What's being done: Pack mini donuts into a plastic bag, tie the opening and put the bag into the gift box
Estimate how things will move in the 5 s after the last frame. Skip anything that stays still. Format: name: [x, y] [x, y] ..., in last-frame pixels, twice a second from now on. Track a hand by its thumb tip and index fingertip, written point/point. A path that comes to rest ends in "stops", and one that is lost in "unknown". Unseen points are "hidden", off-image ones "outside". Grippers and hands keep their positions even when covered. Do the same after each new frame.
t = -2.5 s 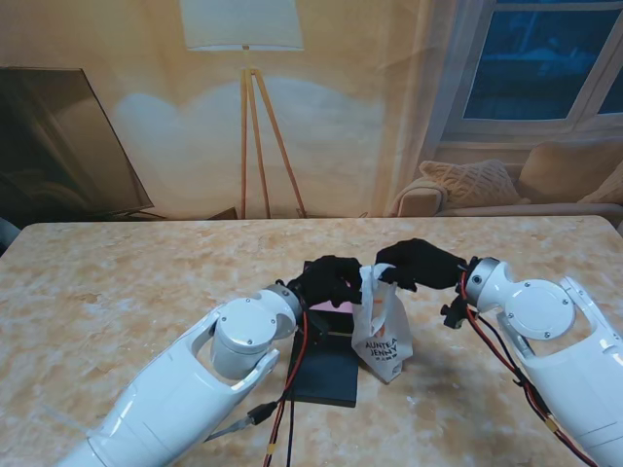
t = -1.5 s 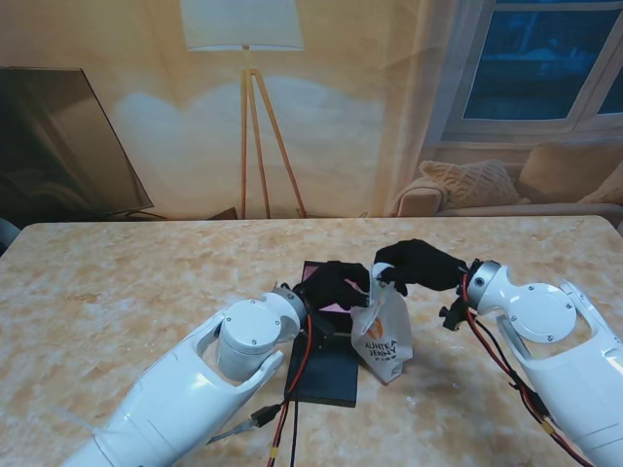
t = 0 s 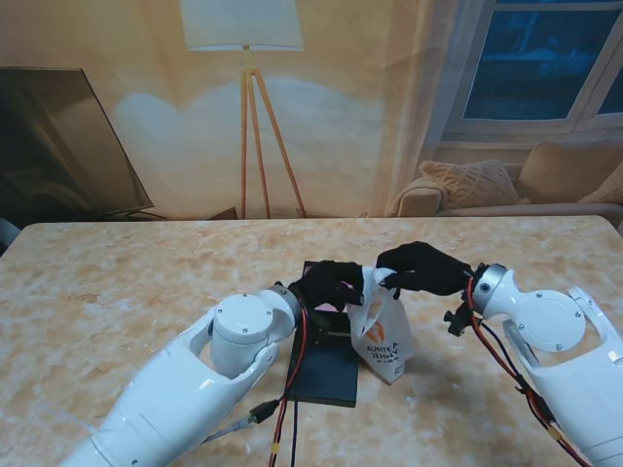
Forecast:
left hand: [362, 301]/[367, 283] [358, 302]/[370, 285] [354, 303]/[372, 285] [351, 303]/[370, 283] [349, 305]/[365, 284] [346, 309]/[358, 287] [350, 310]/[366, 291] [354, 311]/[374, 290] [354, 309]/[374, 287] [355, 306]/[374, 286] [357, 305]/[374, 287]
right hand: [382, 282]/[377, 269] [386, 280]/[382, 266] [389, 278]/[386, 264] [389, 278]/[386, 263] [392, 275]/[390, 260] [398, 271]/[396, 256] [400, 275]/[398, 259] [397, 284]/[395, 266] [389, 291]/[387, 271] [383, 293]/[380, 273] [382, 299]/[377, 279]

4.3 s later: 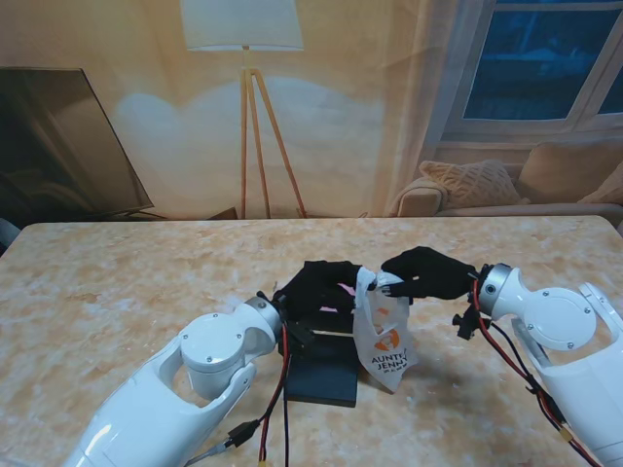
left hand: [354, 307]/[374, 286] [357, 305]/[374, 287] [357, 305]/[374, 287] [357, 304]/[372, 287] [359, 303]/[370, 286] [362, 304]/[373, 287] [365, 304]/[375, 288] stops
right hand: [384, 290]/[382, 270] [382, 298]/[378, 278] [381, 300]/[376, 281] [380, 301]/[374, 282] [378, 296]/[373, 278] [379, 298]/[373, 279] [380, 299]/[374, 281] [380, 301]/[374, 282] [380, 302]/[374, 283] [380, 303]/[375, 284] [382, 307]/[378, 287]

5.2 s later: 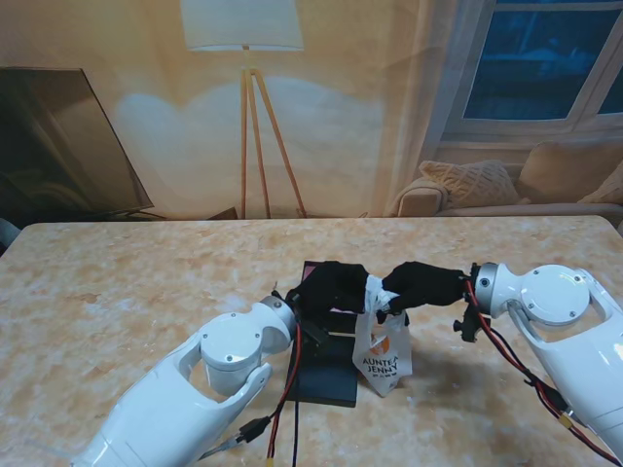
left hand: [368, 308]/[380, 292] [370, 306]/[385, 289] [372, 306]/[387, 288] [373, 306]/[388, 287] [371, 305]/[388, 286] [370, 305]/[388, 281] [370, 310]/[387, 283] [371, 311]/[386, 286] [374, 314]/[381, 289] [371, 319]/[378, 295] [368, 319]/[377, 294]

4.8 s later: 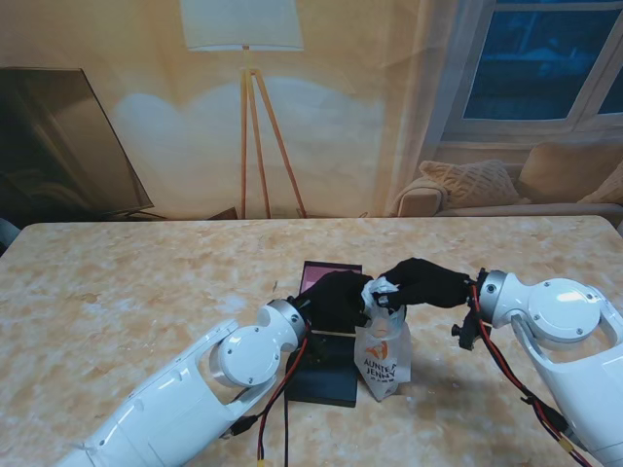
left hand: [369, 321]/[377, 296] [365, 313]/[377, 290] [362, 303]/[375, 284] [360, 301]/[371, 287] [358, 301]/[370, 288] [362, 306]/[373, 289] [364, 307]/[379, 287] [365, 308]/[382, 286] stops
right hand: [379, 300]/[374, 285] [383, 312]/[379, 292] [384, 300]/[383, 280] [385, 298]/[383, 279] [386, 299]/[384, 279] [386, 300]/[384, 280] [386, 304]/[383, 284] [386, 305]/[383, 285] [386, 298]/[387, 281] stops

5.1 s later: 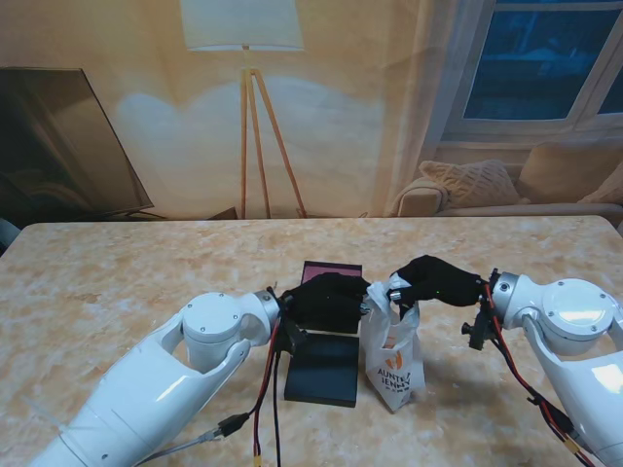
left hand: [368, 308]/[375, 291] [373, 306]/[376, 292] [375, 305]/[386, 302] [372, 303]/[381, 299] [369, 302]/[376, 296] [368, 302]/[375, 295] [368, 302]/[373, 294] stops
right hand: [390, 295]/[389, 279] [390, 296]/[389, 280] [392, 297]/[391, 281] [396, 302]/[390, 288] [402, 302]/[390, 292] [408, 292]/[395, 284] [413, 291]/[399, 282] [416, 295]/[414, 286] [390, 297]/[395, 284] [379, 295]/[389, 283] [375, 294]/[385, 284]

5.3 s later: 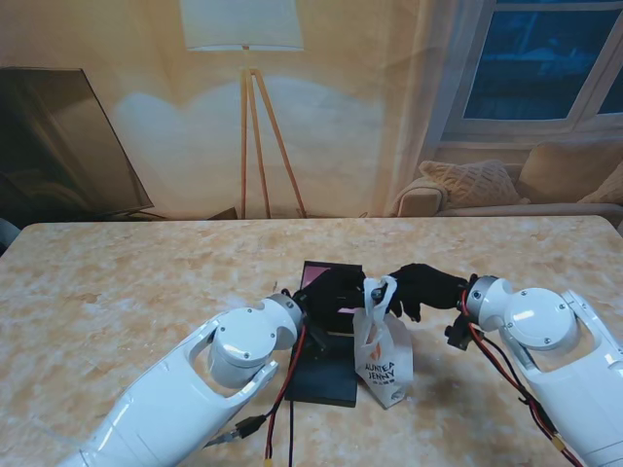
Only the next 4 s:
white printed plastic bag: [383, 344] [384, 344] [384, 344] [384, 344] [385, 343] [387, 343] [389, 341] [391, 336] [391, 332]
left hand: [370, 302]/[374, 289] [371, 303]/[374, 288] [374, 305]/[371, 288] [376, 305]/[371, 288] [376, 305]/[372, 289] [373, 309]/[372, 294] [368, 314]/[370, 300] [365, 318]/[368, 303] [362, 320]/[367, 306]
right hand: [374, 294]/[384, 283] [369, 296]/[383, 282] [374, 296]/[379, 274] [379, 294]/[380, 272] [388, 290]/[388, 272] [400, 291]/[397, 278] [408, 294]/[403, 285] [415, 294]/[411, 285] [423, 296]/[420, 287]

